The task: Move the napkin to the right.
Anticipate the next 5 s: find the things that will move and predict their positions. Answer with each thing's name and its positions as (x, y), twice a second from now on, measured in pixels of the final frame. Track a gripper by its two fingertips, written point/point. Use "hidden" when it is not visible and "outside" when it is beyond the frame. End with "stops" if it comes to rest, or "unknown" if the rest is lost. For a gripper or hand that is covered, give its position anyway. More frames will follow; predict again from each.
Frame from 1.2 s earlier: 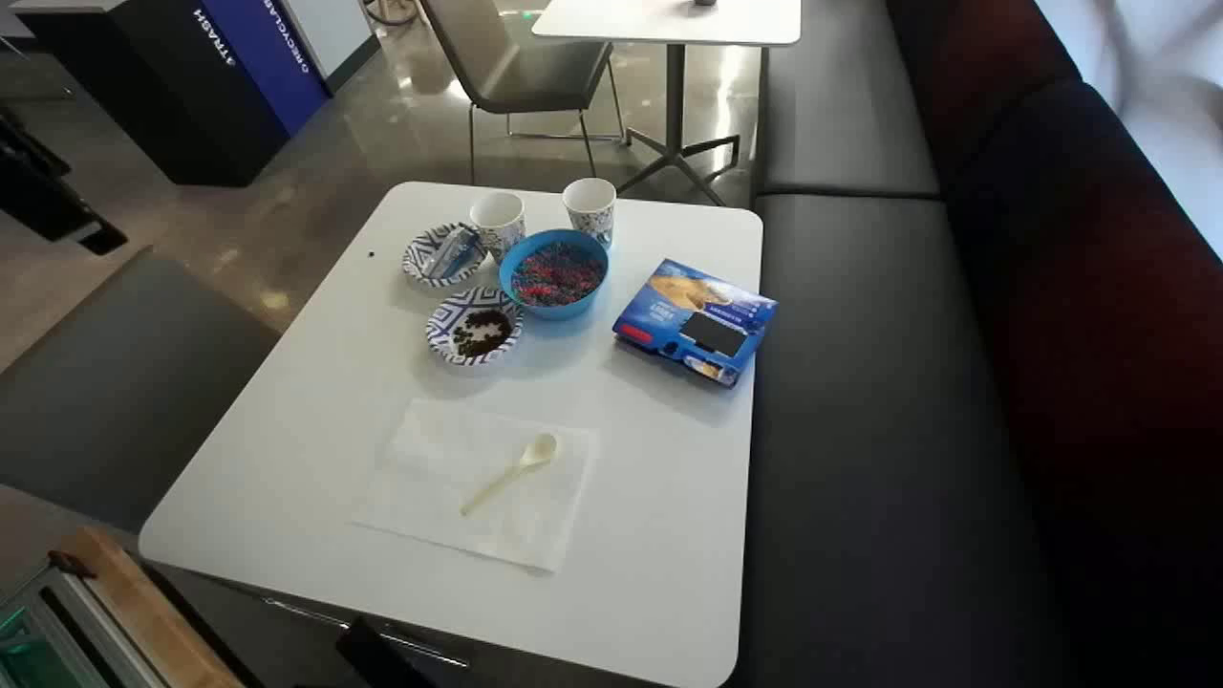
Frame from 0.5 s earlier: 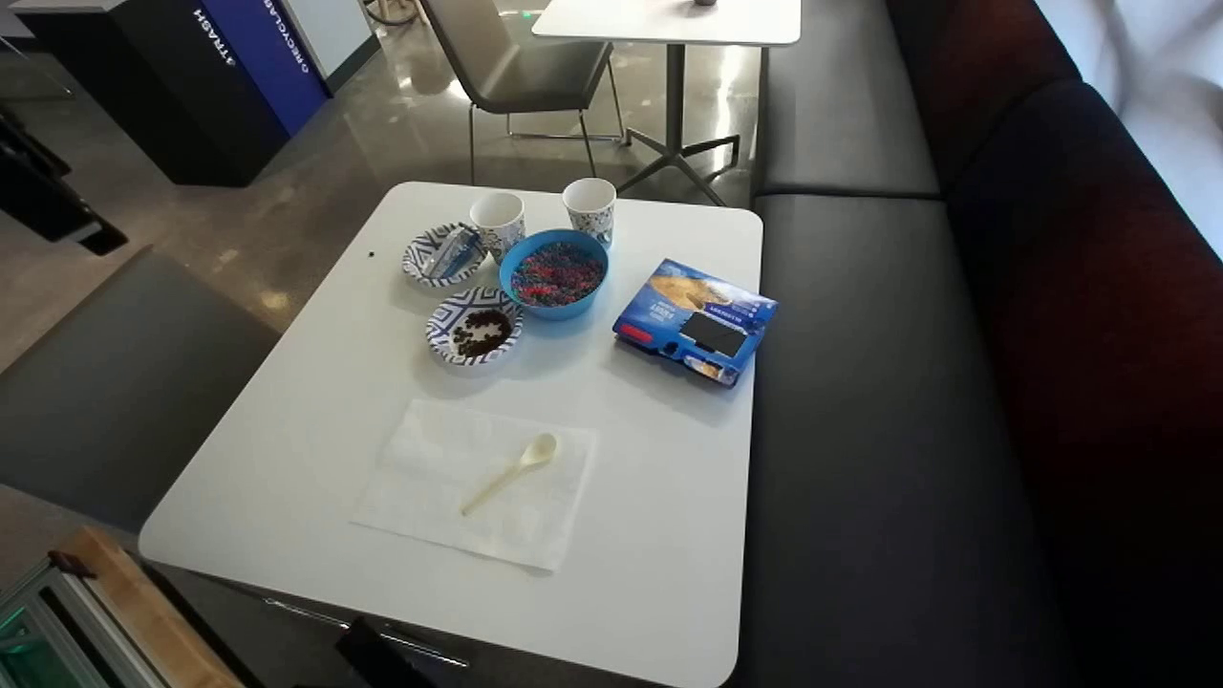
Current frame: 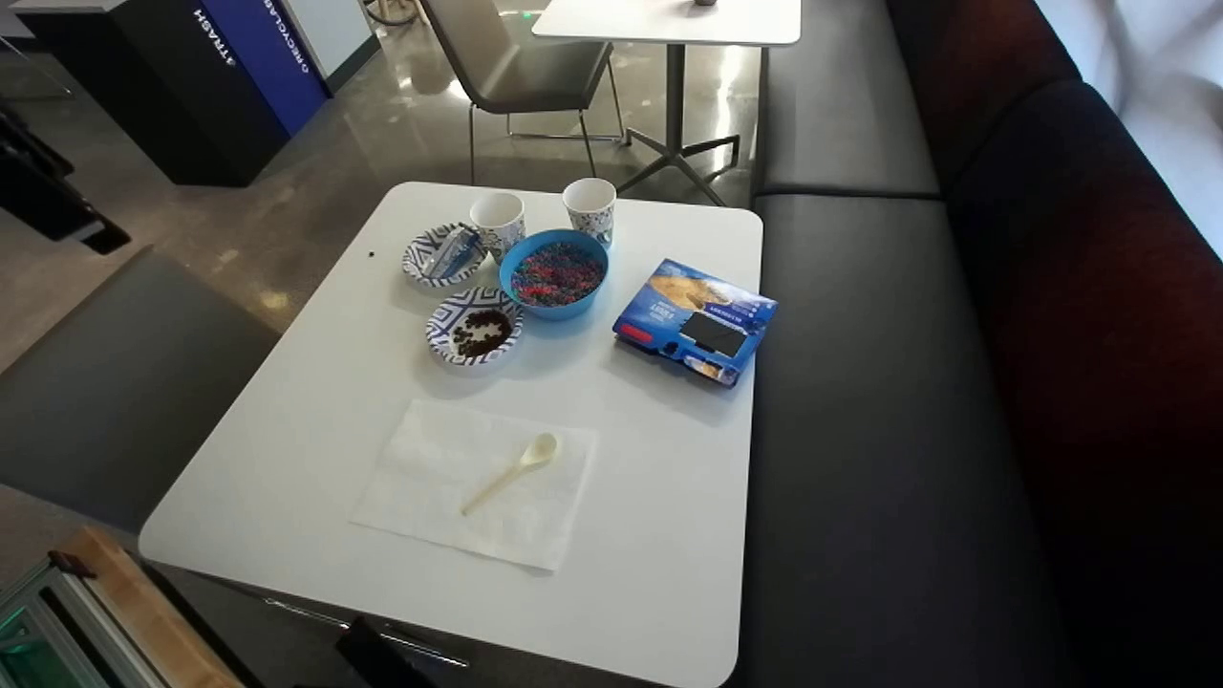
white paper napkin: (478, 482) (478, 482) (478, 482) (478, 482) (478, 482) (478, 482) (478, 482) (478, 482) (479, 482) (490, 487) (522, 469)
cream plastic spoon: (514, 470) (514, 470) (514, 470) (514, 470) (514, 470) (514, 470) (514, 470) (514, 470) (516, 471) (527, 476) (557, 457)
gripper: (119, 241)/(67, 176) (272, 354)/(248, 288) (425, 403)/(399, 347) (474, 417)/(454, 357) (486, 423)/(469, 363) (491, 417)/(469, 359) (489, 442)/(466, 389) (504, 479)/(483, 428) (508, 504)/(490, 453) (522, 507)/(503, 455) (560, 486)/(532, 439)

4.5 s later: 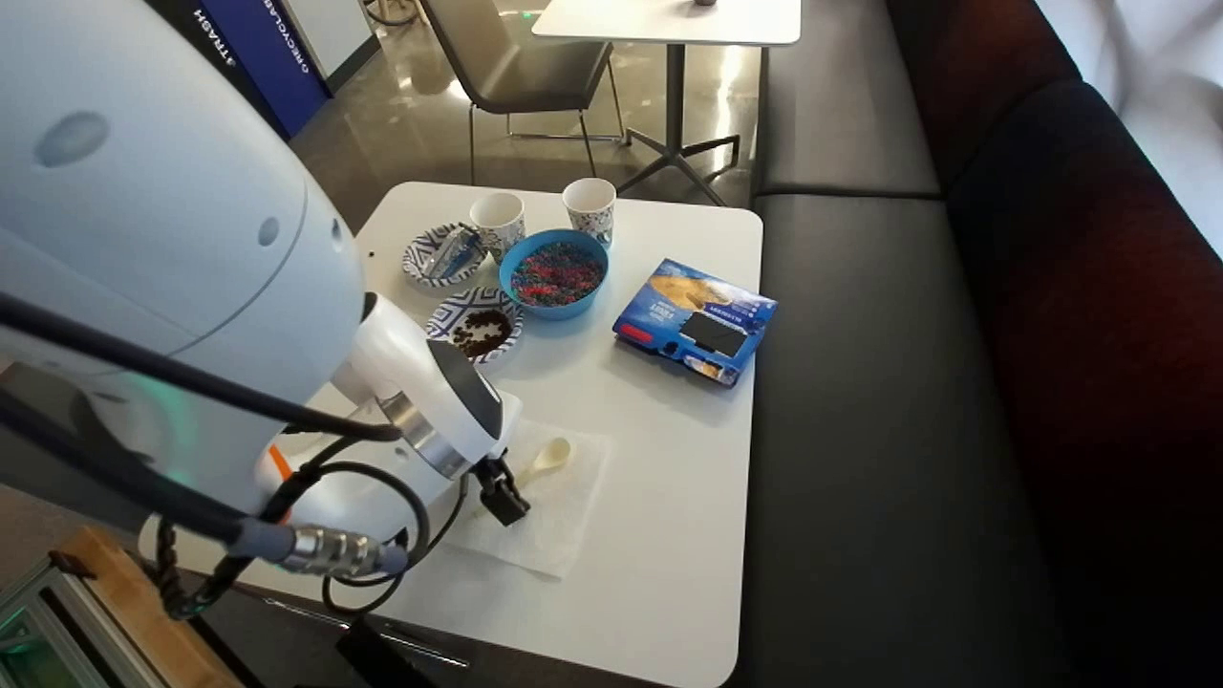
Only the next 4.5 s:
white paper napkin: (491, 487) (525, 468) (543, 446) (557, 424) (568, 409) stops
cream plastic spoon: (527, 476) (559, 455) (578, 435) (593, 415) (602, 402) stops
gripper: (524, 507)/(505, 455) (563, 484)/(534, 438) (590, 457)/(555, 416) (604, 430)/(565, 393) (624, 408)/(583, 375) (628, 394)/(586, 363) (563, 434)/(526, 393) (453, 516)/(422, 462) (431, 513)/(400, 459) (404, 488)/(371, 432)

